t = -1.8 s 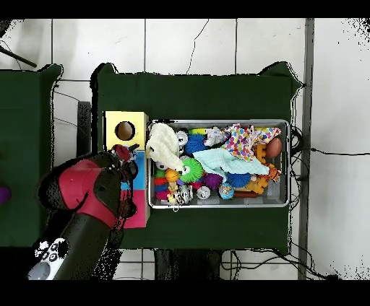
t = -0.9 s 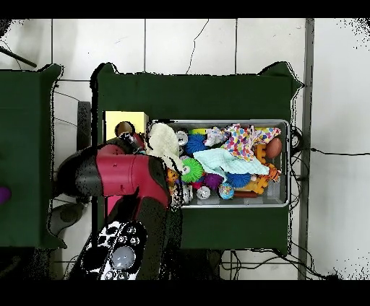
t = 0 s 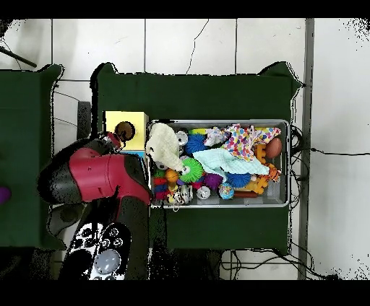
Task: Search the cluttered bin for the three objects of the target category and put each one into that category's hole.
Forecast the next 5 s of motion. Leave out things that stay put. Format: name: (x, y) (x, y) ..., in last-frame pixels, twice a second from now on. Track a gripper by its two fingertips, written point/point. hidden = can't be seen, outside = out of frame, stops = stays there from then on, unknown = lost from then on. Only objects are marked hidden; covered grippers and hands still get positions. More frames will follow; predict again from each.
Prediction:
gripper: (109, 141)/(118, 133) (109, 143)/(118, 135) (112, 143)/(122, 135) (115, 145)/(125, 137) (120, 140)/(130, 132) (123, 136)/(133, 128) (124, 141)/(134, 133) (127, 146)/(137, 139) (129, 144)/(140, 136) (124, 144)/(135, 136) (125, 146)/(136, 137)

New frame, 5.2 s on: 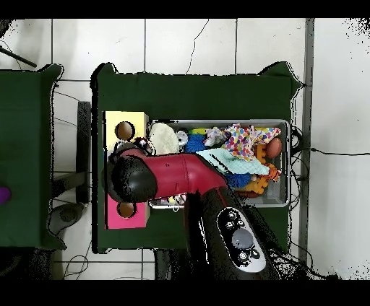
gripper: (126, 149)/(137, 141) (132, 148)/(143, 140) (132, 151)/(142, 143) (131, 151)/(141, 143) (131, 150)/(141, 141) (132, 149)/(142, 141) (132, 149)/(142, 141) (131, 151)/(142, 143) (131, 151)/(142, 143) (136, 148)/(140, 145) (137, 149)/(140, 146)

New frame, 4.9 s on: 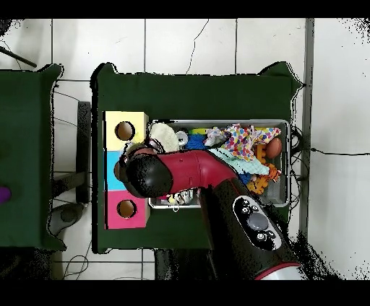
crumpled white paper ball: (130, 150) (131, 150) (133, 150) (134, 151) (133, 151) (131, 151) (129, 139) (131, 144) stops
gripper: (137, 148)/(140, 145) (136, 150)/(141, 146) (136, 153)/(146, 145) (138, 154)/(148, 145) (138, 154)/(147, 145) (132, 154)/(141, 144) (132, 149)/(141, 140) (140, 153)/(149, 144) (143, 160)/(152, 151) (137, 161)/(146, 151) (135, 151)/(145, 142)

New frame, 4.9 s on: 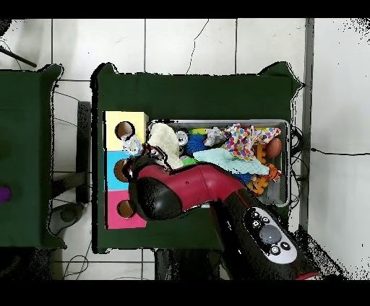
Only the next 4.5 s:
gripper: (135, 154)/(144, 144) (138, 147)/(148, 138) (130, 156)/(140, 146) (108, 151)/(117, 140) (92, 143)/(102, 131) (93, 138)/(103, 126) (109, 131)/(120, 121) (109, 128)/(120, 118) (101, 124)/(112, 114) (102, 115)/(113, 104)

